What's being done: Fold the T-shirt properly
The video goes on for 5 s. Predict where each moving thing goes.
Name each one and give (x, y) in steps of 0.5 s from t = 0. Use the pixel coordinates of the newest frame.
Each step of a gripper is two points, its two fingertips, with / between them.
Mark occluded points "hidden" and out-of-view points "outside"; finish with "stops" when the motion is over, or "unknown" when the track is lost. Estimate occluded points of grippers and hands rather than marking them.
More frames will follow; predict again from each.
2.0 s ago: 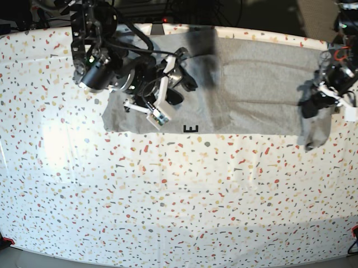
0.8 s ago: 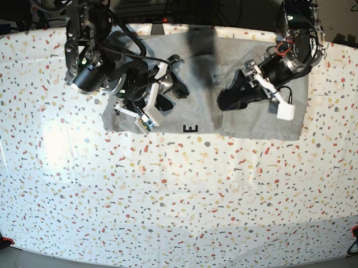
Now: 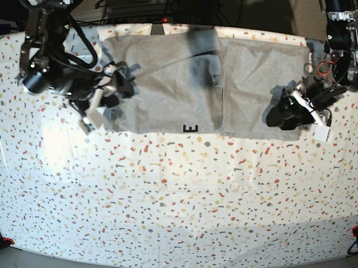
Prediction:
grey T-shirt with black lettering: (205, 86) (205, 86) (205, 86) (206, 86) (206, 87) (196, 90) (232, 90) (247, 92) (250, 90) stops
robot's left gripper: (277, 123)/(265, 117) (292, 127)/(279, 122) (292, 127)/(279, 122) (292, 126)/(279, 121) (293, 114)/(280, 108) (313, 98)/(298, 94) (302, 92)/(287, 90) (300, 92)/(286, 89) (294, 91)/(280, 87) (286, 90)/(272, 87) (319, 92)/(305, 89)
robot's right gripper: (135, 99)/(122, 109) (103, 86)/(92, 93) (117, 80)/(108, 86) (144, 78)/(135, 85) (145, 89)/(144, 90) (126, 100)/(125, 100) (207, 93)/(206, 94) (277, 104)/(276, 105) (286, 93)/(285, 94) (309, 86)/(303, 99) (314, 113)/(305, 133)

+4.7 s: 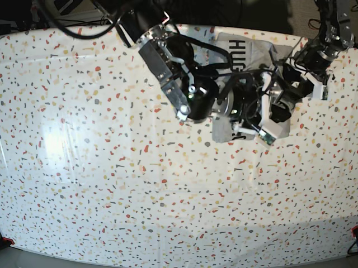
robot's left gripper: (291, 90)/(277, 85) (340, 96)/(326, 93) (321, 120)/(307, 115) (287, 104)/(271, 94) (278, 76)/(262, 67) (266, 71)/(248, 62) (246, 75)/(227, 64) (266, 85)/(248, 77) (250, 86)/(232, 76) (245, 80)/(237, 75) (270, 77)/(269, 76)
robot's right gripper: (316, 96)/(307, 115) (283, 135)/(273, 153) (190, 162)/(176, 172) (183, 148)/(170, 157) stops

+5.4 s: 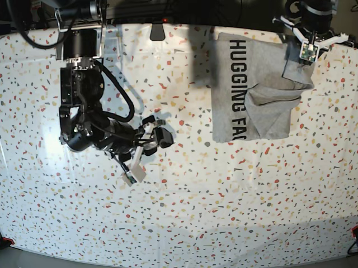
grey T-shirt with black lettering: (256, 87) (257, 87) (257, 87) (257, 87) (259, 87) (261, 88) (262, 89) (263, 90) (262, 92) (254, 98) (251, 95)
robot's left gripper: (308, 62)/(307, 62) (349, 63)/(335, 61) (283, 85)/(269, 74) (252, 93)/(241, 80) (272, 116)/(260, 108) (336, 141)/(325, 138) (319, 110)/(319, 110) (298, 59)/(298, 59) (296, 52)/(296, 52) (300, 76)/(300, 76) (292, 104)/(292, 104)
robot's right gripper: (180, 147)/(167, 157) (181, 146)/(168, 155) (183, 147)/(171, 156) (182, 142)/(170, 152) (182, 142)/(169, 152) (182, 136)/(170, 146) (196, 147)/(195, 148) (234, 140)/(234, 141) (236, 139)/(236, 139) (201, 131)/(201, 132) (200, 84)/(200, 85)

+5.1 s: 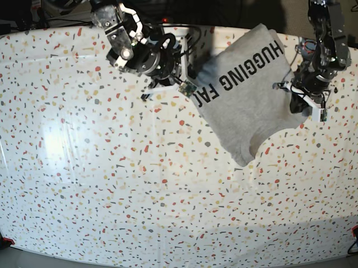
grey T-shirt with black lettering: (250, 94) (250, 95) (250, 95) (250, 95) (238, 110) (234, 115) stops
robot's left gripper: (292, 110)/(292, 110) (280, 145)/(280, 145) (319, 109)/(319, 109) (298, 76)/(298, 76) (277, 98)/(276, 98) (271, 123)/(270, 123) (288, 121)/(288, 121) (318, 90)/(317, 90) (317, 15)/(317, 15) outside outside
robot's right gripper: (204, 78)/(204, 79) (211, 74)/(211, 75) (183, 114)/(182, 115) (185, 109)/(184, 110) (210, 97)/(209, 98) (193, 104)/(192, 104) (183, 113)/(183, 113) (145, 79)/(144, 79) (112, 5)/(111, 5) outside outside

